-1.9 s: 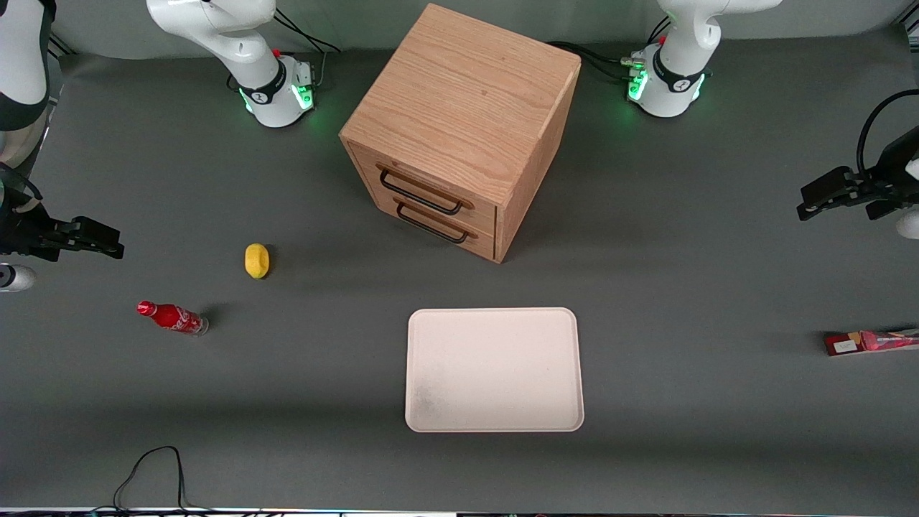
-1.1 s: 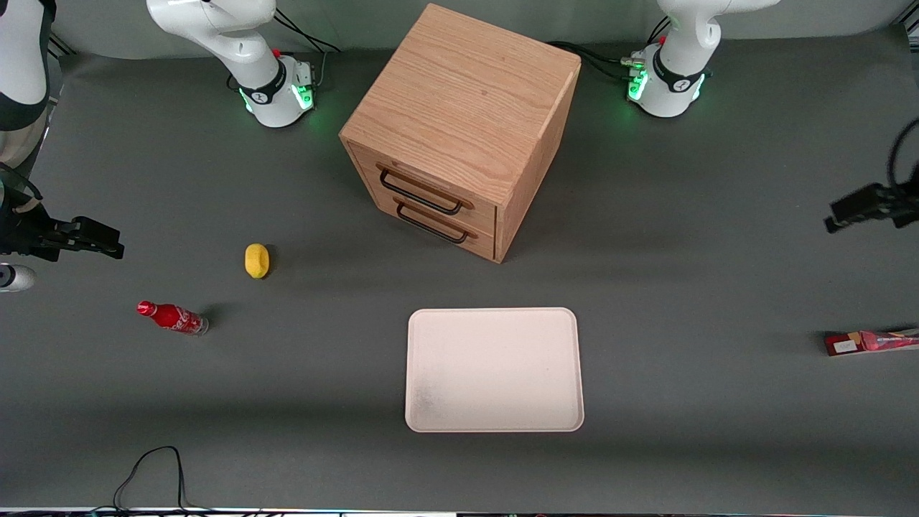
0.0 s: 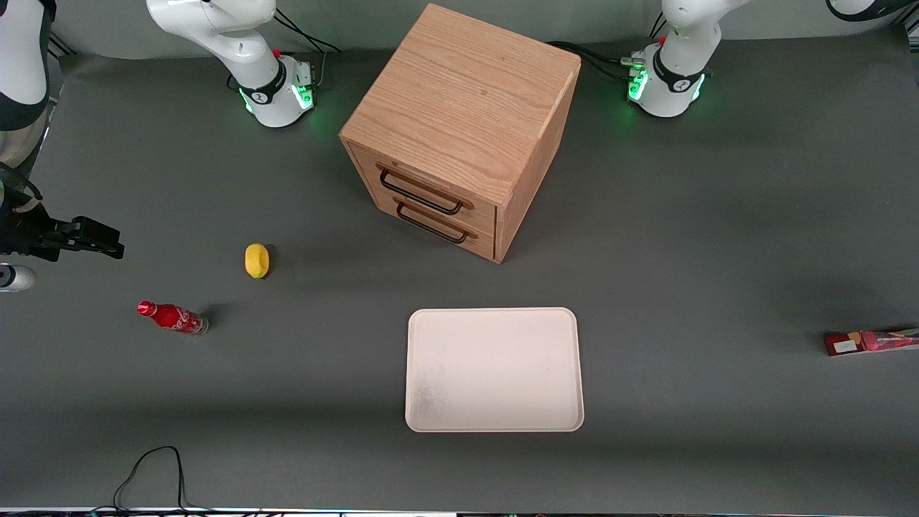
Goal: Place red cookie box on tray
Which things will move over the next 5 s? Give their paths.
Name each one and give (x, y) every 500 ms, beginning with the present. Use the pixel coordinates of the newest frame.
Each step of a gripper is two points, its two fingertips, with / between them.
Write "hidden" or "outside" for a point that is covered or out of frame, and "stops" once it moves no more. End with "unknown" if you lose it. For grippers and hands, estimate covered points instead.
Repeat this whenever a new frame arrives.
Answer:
red cookie box: (879, 342) (879, 342) (879, 342) (879, 342) (879, 342) (884, 341) (896, 337) hidden hidden (843, 302) (721, 286)
right gripper: outside outside outside outside (892, 321)/(908, 355) (882, 332)/(893, 346) outside outside outside (860, 286)/(846, 297) (726, 277)/(711, 289)

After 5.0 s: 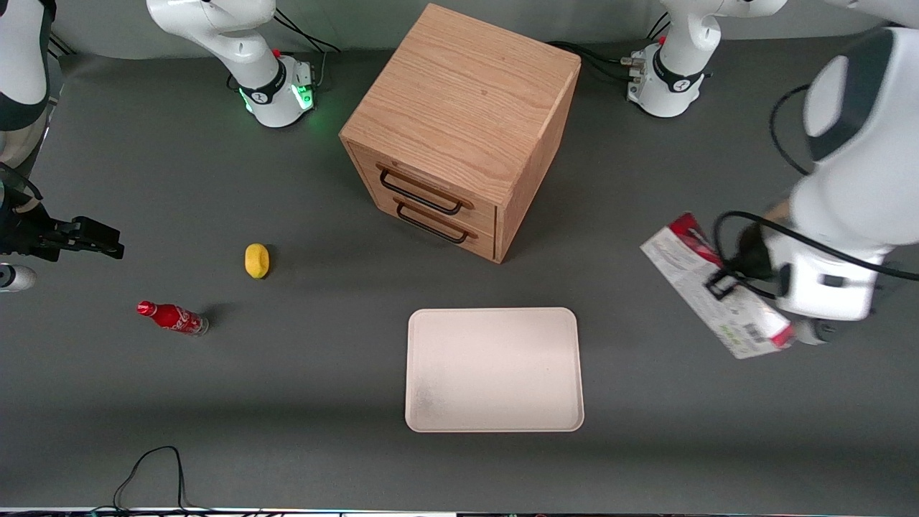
red cookie box: (719, 286) (633, 272) (609, 279) (592, 309) (575, 339) (563, 360) stops
right gripper: (724, 277)/(709, 289) (623, 254)/(607, 261) (602, 258)/(581, 259) (591, 295)/(571, 296) (579, 332)/(561, 332) (571, 353)/(555, 353) (574, 329)/(557, 331) (576, 306)/(559, 309) (598, 268)/(584, 276) (697, 198)/(701, 220) (797, 200)/(794, 223)

